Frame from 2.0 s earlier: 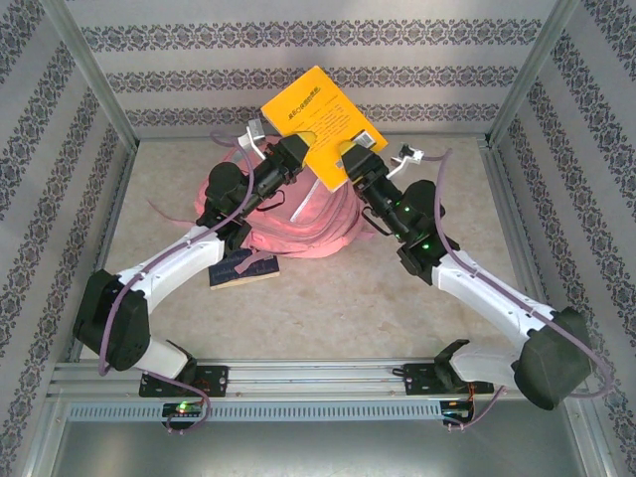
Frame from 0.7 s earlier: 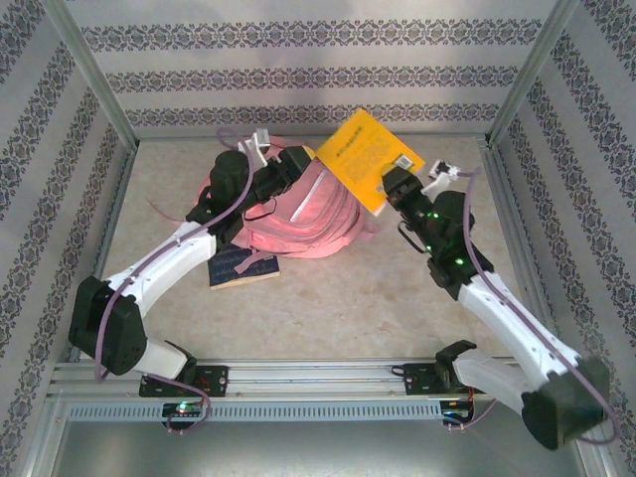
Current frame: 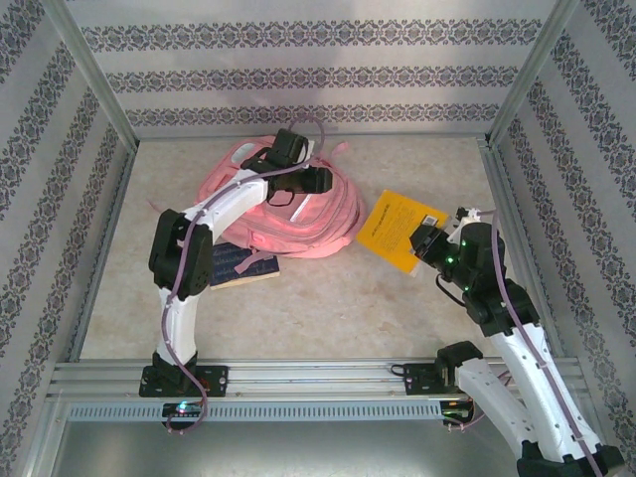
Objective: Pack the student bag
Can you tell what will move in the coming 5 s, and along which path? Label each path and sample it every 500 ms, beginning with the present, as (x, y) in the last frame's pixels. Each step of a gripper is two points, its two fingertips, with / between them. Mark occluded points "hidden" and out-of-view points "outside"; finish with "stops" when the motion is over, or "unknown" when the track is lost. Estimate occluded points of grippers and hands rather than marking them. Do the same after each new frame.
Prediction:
yellow book: (401, 232) (411, 237) (428, 241) (421, 229) (407, 214) (404, 212) (399, 218) (382, 222) (350, 222) (317, 221) (310, 232)
pink backpack: (284, 199) (286, 199) (298, 206) (320, 221) (326, 225) (326, 227) (325, 225) (323, 223) (322, 221) stops
dark blue book: hidden hidden (306, 235) (320, 249) (326, 252) (326, 251) (326, 250) (323, 247) (317, 242) (310, 237) (312, 238)
robot's left gripper: (311, 183)/(328, 183) (325, 194)/(332, 193) (346, 200)/(347, 201) (345, 177)/(346, 177) (342, 184)/(362, 187) (372, 202)/(392, 215) (377, 206)/(377, 207) (349, 176)/(350, 176) (346, 174)/(347, 174) (345, 173)/(346, 173) (340, 168)/(341, 168)
robot's right gripper: (414, 230)/(418, 233) (423, 237)/(427, 240) (436, 239)/(440, 242) (438, 235)/(442, 238) (413, 212)/(413, 216) (413, 210)/(412, 214) (413, 213)/(413, 218) (398, 235)/(399, 238) (367, 244)/(370, 245) (325, 211)/(329, 212) (334, 207)/(349, 211)

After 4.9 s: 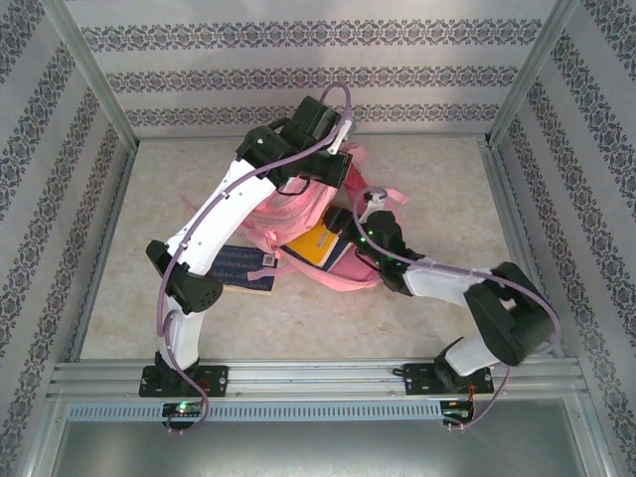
yellow book: (309, 231) (313, 238) (316, 242) (316, 243) (316, 243) (316, 243) (316, 243) hidden hidden hidden hidden
dark blue book with white labels: (240, 269) (240, 269) (240, 269) (240, 269) (240, 269) (244, 276) (250, 287) (251, 289) (251, 289) (263, 300) (271, 307)
robot's left gripper: (342, 170)/(342, 170) (351, 173)/(352, 173) (354, 174)/(373, 177) (256, 196)/(278, 195) (230, 262)/(247, 256) (236, 286)/(251, 278) (260, 298)/(276, 289) (230, 263)/(247, 254) (234, 265)/(250, 256) (240, 290)/(256, 280) (249, 302)/(264, 292)
robot's right gripper: (327, 209)/(342, 214) (375, 214)/(392, 219) (388, 211)/(407, 213) (371, 217)/(386, 216) (358, 237)/(362, 236) (351, 243)/(353, 242) (336, 257)/(339, 256) (309, 281)/(309, 281) (307, 286)/(307, 286) (304, 291)/(304, 291) (308, 299)/(309, 299)

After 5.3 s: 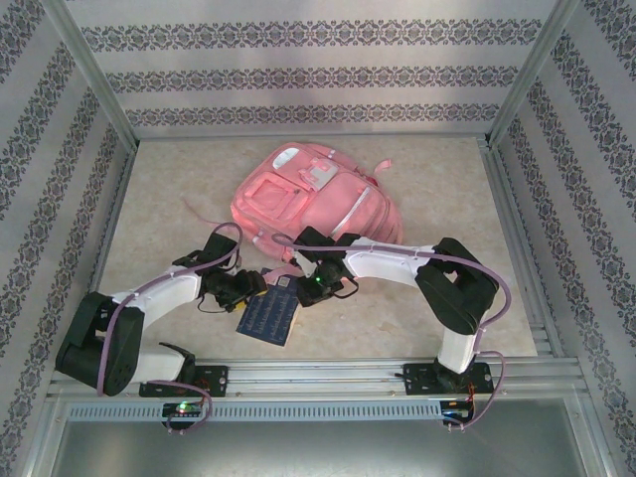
dark blue book with white labels: (271, 307) (292, 313) (292, 313) (292, 313) (293, 313) (294, 314) (295, 314) (298, 310) (296, 309) (289, 271) (289, 173)
robot's left gripper: (249, 304)/(266, 294) (267, 313)/(282, 304) (268, 316)/(283, 306) (268, 315)/(284, 304) (269, 315)/(284, 305) (270, 315)/(285, 304) (271, 316)/(282, 307) (286, 299)/(293, 292) (286, 305)/(287, 304) (276, 274)/(277, 273) (278, 178)/(279, 177)
robot's right gripper: (305, 302)/(310, 300) (308, 295)/(316, 293) (310, 302)/(318, 301) (322, 290)/(334, 289) (314, 306)/(327, 307) (315, 308)/(321, 309) (316, 307)/(321, 308) (313, 306)/(319, 306) (313, 305)/(321, 306) (324, 274)/(339, 273) (333, 200)/(349, 212)

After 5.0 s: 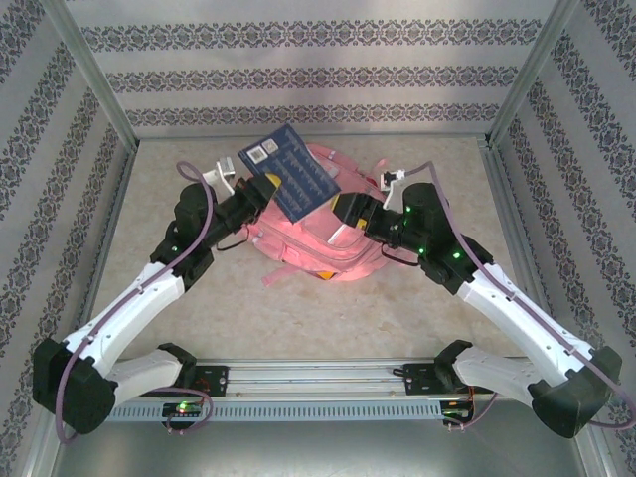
dark blue book with white labels: (289, 173) (296, 162) (303, 151) (326, 153) (399, 205) (421, 242) (425, 248) (418, 234) (399, 219) (394, 213) (390, 217)
robot's left gripper: (278, 182)/(279, 181) (279, 142)/(279, 140) (287, 143)/(287, 142) (299, 156)/(302, 146) (336, 175)/(349, 172) (352, 206)/(365, 206) (361, 217)/(361, 217) (351, 186)/(352, 186) (336, 188)/(350, 190) (360, 197)/(379, 204) (364, 206)/(377, 211)
robot's right gripper: (333, 203)/(350, 214) (315, 161)/(320, 181) (319, 141)/(321, 153) (341, 149)/(342, 151) (415, 210)/(418, 212) (434, 246)/(437, 248) (435, 247)/(438, 249) (437, 238)/(440, 240) (404, 212)/(405, 214) (396, 208)/(397, 210) (392, 210)/(393, 212)

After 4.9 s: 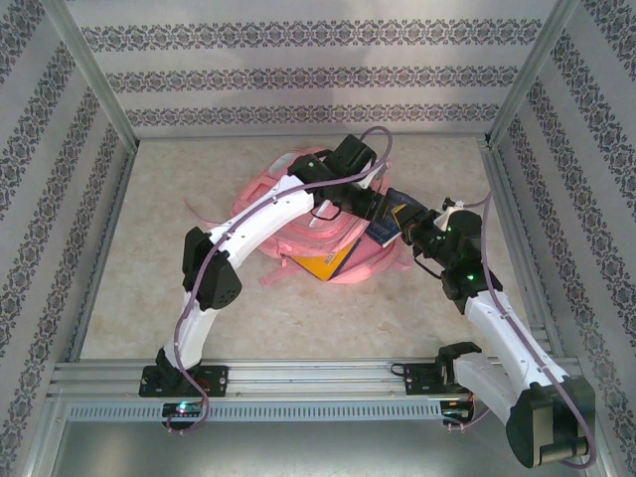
pink backpack: (318, 214) (318, 214) (318, 214) (318, 215) (317, 215) (317, 215) (316, 216) (315, 217) (315, 217) (308, 213) (297, 208)
dark blue book with white labels: (391, 217) (387, 219) (365, 216) (344, 212) hidden hidden hidden hidden hidden hidden hidden
robot's left gripper: (363, 205)/(379, 212) (361, 199)/(362, 199) (330, 168)/(330, 168) (330, 169)/(331, 169) (333, 171)/(333, 171) (339, 173)/(339, 173) (363, 197)/(369, 199) (303, 201)/(325, 200) (265, 208)/(286, 205) (267, 224)/(286, 220) (254, 224)/(271, 213)
robot's right gripper: (392, 210)/(393, 212) (394, 216)/(394, 218) (382, 222)/(383, 224) (347, 204)/(348, 207) (308, 180)/(313, 190) (337, 187)/(347, 201) (410, 216)/(422, 228) (401, 237)/(416, 248) (398, 263)/(412, 276) (375, 236)/(384, 244) (374, 205)/(388, 212)

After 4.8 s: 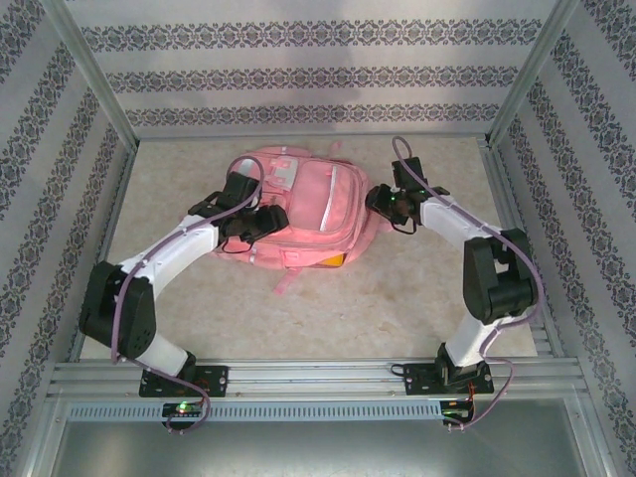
robot's left gripper: (267, 230)/(284, 223) (250, 245)/(262, 226) (260, 243)/(263, 231) (258, 244)/(260, 237) (258, 247)/(261, 239) (263, 235)/(263, 235) (259, 223)/(259, 222) (257, 227)/(257, 227) (261, 229)/(261, 228) (266, 231)/(266, 230) (268, 233)/(268, 233)
robot's right gripper: (369, 203)/(382, 211) (374, 222)/(387, 230) (378, 229)/(388, 238) (378, 234)/(389, 243) (375, 233)/(384, 242) (348, 246)/(358, 250) (315, 274)/(325, 266) (298, 284)/(309, 273) (292, 277)/(304, 266) (305, 271)/(320, 259) (300, 273)/(315, 261)

